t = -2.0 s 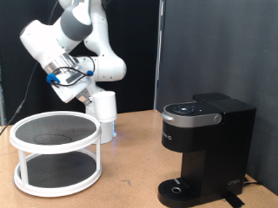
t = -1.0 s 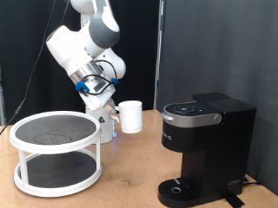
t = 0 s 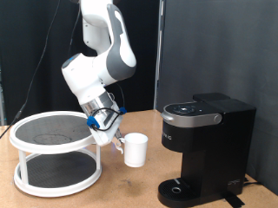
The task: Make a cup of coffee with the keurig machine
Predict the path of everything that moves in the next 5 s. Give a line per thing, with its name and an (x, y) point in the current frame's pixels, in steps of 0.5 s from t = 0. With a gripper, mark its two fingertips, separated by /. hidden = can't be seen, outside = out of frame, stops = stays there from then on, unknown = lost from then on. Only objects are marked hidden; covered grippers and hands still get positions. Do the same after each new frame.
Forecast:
white mug: (134, 150) (143, 155) (153, 160) (162, 165) (167, 171) (171, 174) (171, 175) (171, 179) stops
gripper: (120, 143)/(120, 143) (131, 151)/(131, 151) (141, 155)/(141, 156) (147, 159)/(147, 159) (152, 165)/(152, 165) (156, 168)/(156, 168) (157, 169)/(157, 169) (158, 168)/(158, 171) (157, 164)/(157, 174) (150, 156)/(151, 168) (144, 152)/(144, 164)

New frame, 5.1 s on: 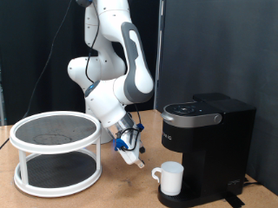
gripper: (143, 152)/(143, 164) (145, 153)/(144, 164) (147, 157)/(146, 169) (151, 159)/(151, 171) (153, 158)/(154, 171) (145, 155)/(146, 167) (143, 149)/(145, 160) (144, 132)/(146, 141) (147, 120)/(151, 128) (151, 103)/(156, 109) (153, 83)/(158, 86)

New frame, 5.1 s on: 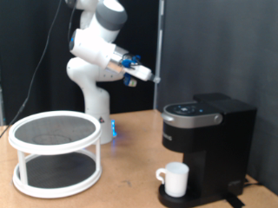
gripper: (153, 79)/(158, 82) (159, 73)/(163, 72) (162, 69)/(173, 63) (165, 67)/(178, 60) (171, 60)/(187, 56) (175, 66)/(192, 63) (178, 70)/(196, 68) (173, 75)/(191, 75) (172, 82)/(189, 83) (174, 91)/(189, 93) (180, 99)/(183, 99)

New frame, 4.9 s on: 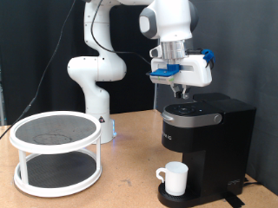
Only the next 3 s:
gripper: (179, 97)/(184, 98) (181, 103)/(181, 103) (181, 109)/(181, 109) (183, 109)/(183, 109) (183, 109)/(183, 109) (184, 109)/(184, 109) (187, 106)/(187, 106)

